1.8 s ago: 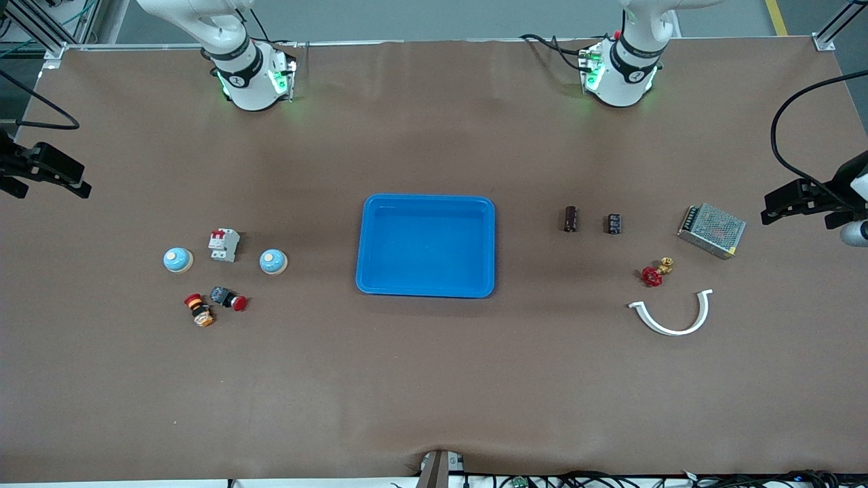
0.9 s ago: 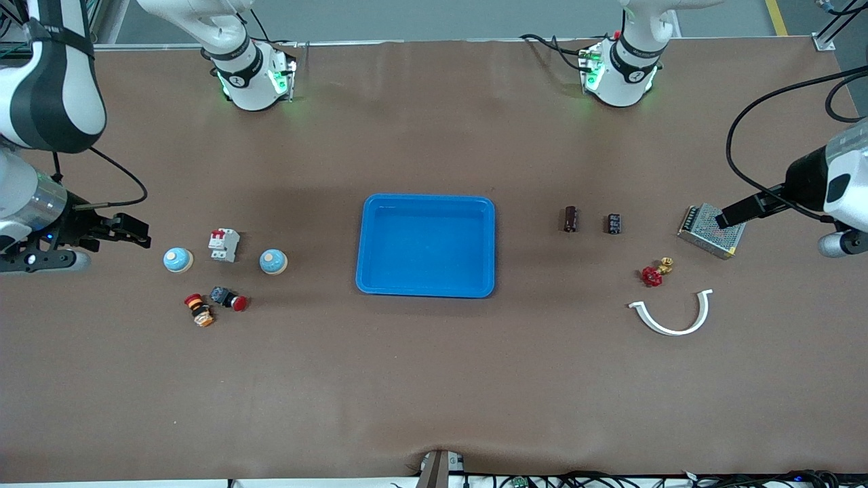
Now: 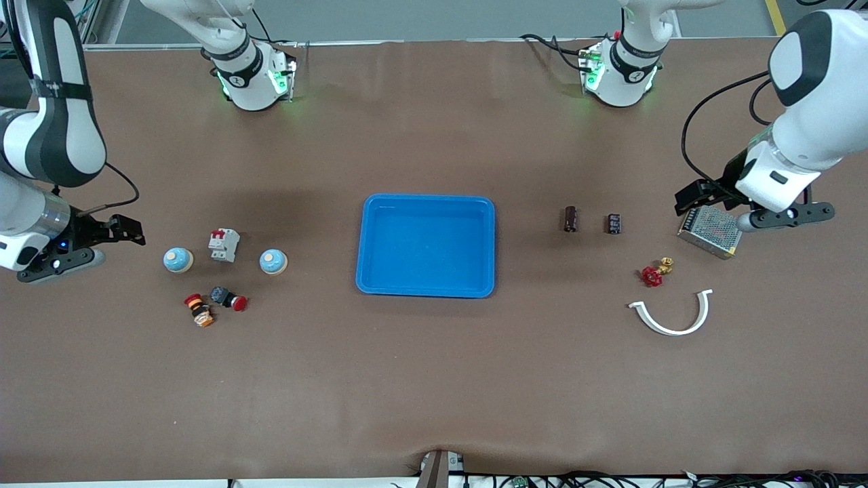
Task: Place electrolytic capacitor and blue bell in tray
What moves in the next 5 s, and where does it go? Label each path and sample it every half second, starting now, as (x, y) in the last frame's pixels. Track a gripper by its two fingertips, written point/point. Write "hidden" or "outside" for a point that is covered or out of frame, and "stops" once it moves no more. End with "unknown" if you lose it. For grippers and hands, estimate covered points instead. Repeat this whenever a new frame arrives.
robot's left gripper: (679, 212)/(723, 207) (651, 220)/(693, 217) (634, 212)/(674, 212) (618, 222)/(656, 223) (605, 229)/(640, 231) (599, 228)/(633, 230) (595, 225)/(629, 228) (596, 222)/(630, 227) (604, 223)/(638, 227) (611, 227)/(623, 227) (608, 229)/(620, 228)
robot's right gripper: (100, 255)/(141, 241) (116, 256)/(154, 241) (126, 257)/(163, 242) (138, 260)/(173, 244) (144, 262)/(178, 246) (153, 266)/(186, 251) stops

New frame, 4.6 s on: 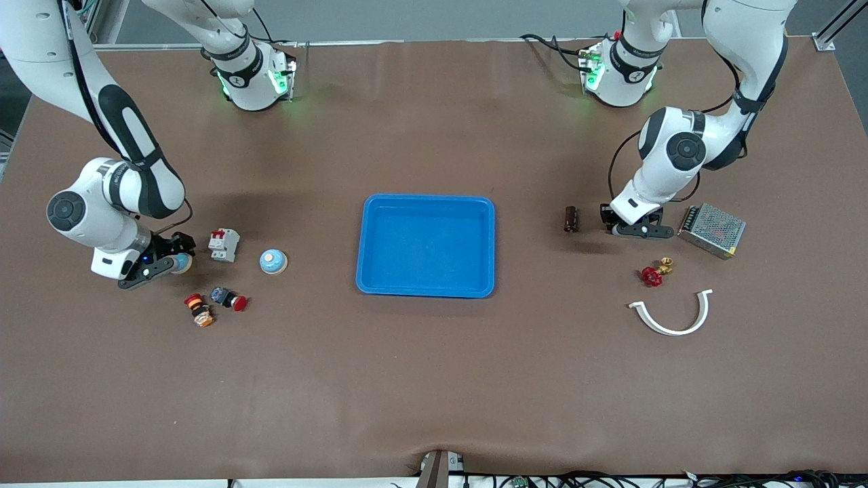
light blue bell: (178, 259) (175, 260) (171, 262) (169, 263) (226, 243) (309, 228) (372, 221) hidden hidden hidden hidden
small black terminal block: (613, 224) (604, 226) (596, 229) (587, 232) (559, 236) (527, 231) (497, 226) (480, 229) (470, 232) (466, 232) (462, 231)
robot's left gripper: (610, 227)/(622, 228) (609, 230)/(621, 228) (602, 232)/(611, 225) (582, 238)/(587, 227) (551, 240)/(551, 227) (516, 233)/(515, 221) (493, 228)/(492, 216) (475, 237)/(474, 225) (468, 237)/(467, 226) (465, 235)/(464, 223) (462, 234)/(462, 222)
robot's right gripper: (158, 269)/(190, 253) (159, 268)/(191, 253) (166, 268)/(188, 257) (156, 268)/(178, 257) (181, 244)/(210, 240) (302, 218)/(331, 220) (370, 215)/(396, 219) (379, 219)/(404, 222) (383, 217)/(407, 219) (381, 219)/(404, 222) (381, 224)/(404, 226)

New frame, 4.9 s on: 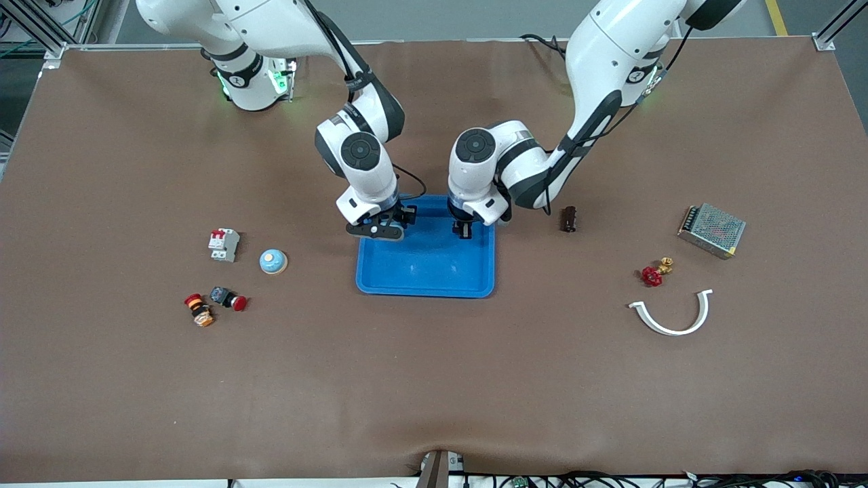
robot's left gripper: (462, 234)/(462, 223) (460, 233)/(460, 222) (461, 241)/(461, 215) (467, 251)/(467, 219) (480, 260)/(481, 226) (479, 260)/(483, 226) (508, 269)/(515, 233) (514, 267)/(524, 231) (527, 268)/(542, 233) (520, 266)/(551, 241) (553, 263)/(594, 253)
robot's right gripper: (381, 223)/(404, 225) (383, 223)/(406, 226) (379, 223)/(412, 226) (356, 214)/(393, 216) (270, 204)/(313, 201) (142, 218)/(192, 215) (43, 229)/(99, 228) (13, 235)/(73, 235) (26, 237)/(83, 236) (19, 236)/(72, 236) (26, 235)/(83, 234)

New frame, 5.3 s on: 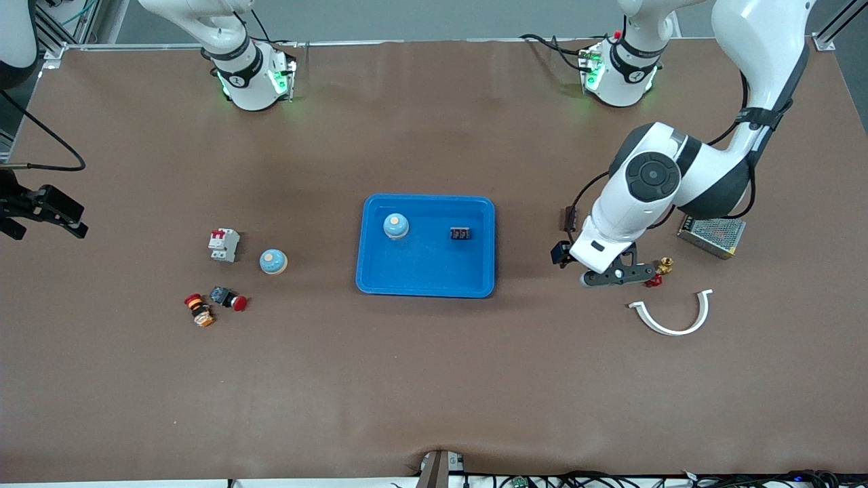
robot's left gripper: (563, 264)/(603, 259) (554, 244)/(592, 242) (548, 235)/(585, 235) (558, 231)/(593, 233) (556, 222)/(591, 226) (557, 218)/(591, 224) (557, 218)/(591, 225) (562, 221)/(595, 226) (560, 224)/(594, 228) (550, 220)/(583, 224) (550, 219)/(584, 224)
robot's right gripper: (25, 235)/(82, 234) (13, 235)/(72, 234) (12, 235)/(71, 234) (12, 235)/(71, 234) (18, 235)/(76, 234) (88, 250)/(140, 245) (194, 283)/(234, 275) (220, 266)/(258, 258) (233, 262)/(269, 254) (249, 262)/(284, 254) (252, 263)/(286, 256)

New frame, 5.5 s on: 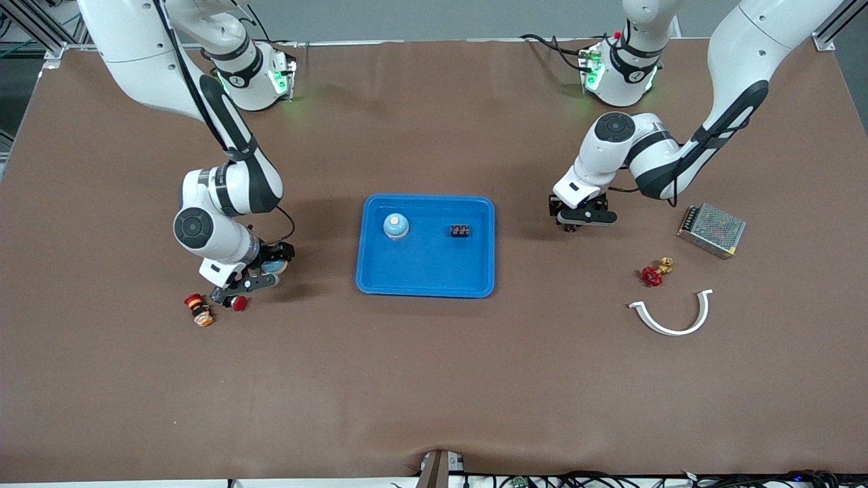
light blue bell: (274, 262) (274, 262) (282, 263) (317, 262) (356, 261) (384, 260) stops
dark cylindrical electrolytic capacitor: (571, 218) (568, 220) (559, 227) (537, 232) (513, 238) (490, 245) (475, 255) (471, 261) (465, 260) (458, 257) (458, 256)
robot's left gripper: (559, 221)/(580, 223) (562, 220)/(573, 219) (556, 227)/(568, 224) (540, 230)/(550, 225) (509, 234)/(515, 225) (486, 247)/(490, 236) (474, 260)/(476, 250) (471, 269)/(472, 258) (464, 266)/(464, 256) (454, 262)/(454, 252) (455, 262)/(455, 252)
robot's right gripper: (254, 265)/(287, 258) (260, 265)/(284, 260) (264, 265)/(288, 261) (325, 251)/(350, 254) (355, 256)/(380, 261) (369, 255)/(393, 260) (376, 255)/(400, 260) (373, 255)/(407, 261) (337, 236)/(377, 238) (235, 195)/(285, 191) (132, 194)/(184, 189)

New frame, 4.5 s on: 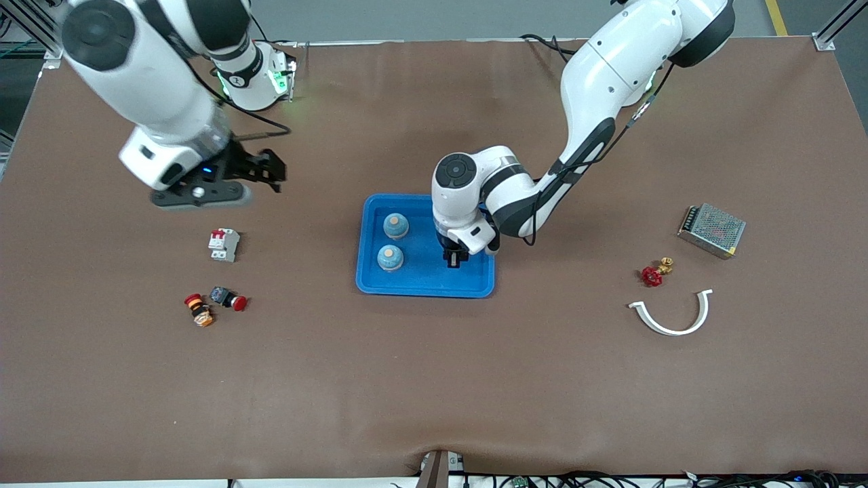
robot's left gripper: (454, 262)/(454, 252) (455, 262)/(455, 252) (457, 263)/(457, 253) (456, 262)/(456, 252) (454, 270)/(456, 245) (459, 279)/(461, 246) (469, 284)/(472, 250) (491, 294)/(498, 258) (523, 303)/(536, 267) (570, 309)/(598, 279) (636, 314)/(676, 297)
robot's right gripper: (227, 193)/(277, 188) (126, 194)/(178, 190) (63, 195)/(115, 195) (37, 196)/(93, 196) (28, 205)/(85, 206) (28, 207)/(86, 208) (29, 208)/(86, 209) (33, 208)/(89, 209) (42, 199)/(98, 199) (39, 199)/(95, 198) (32, 198)/(88, 198)

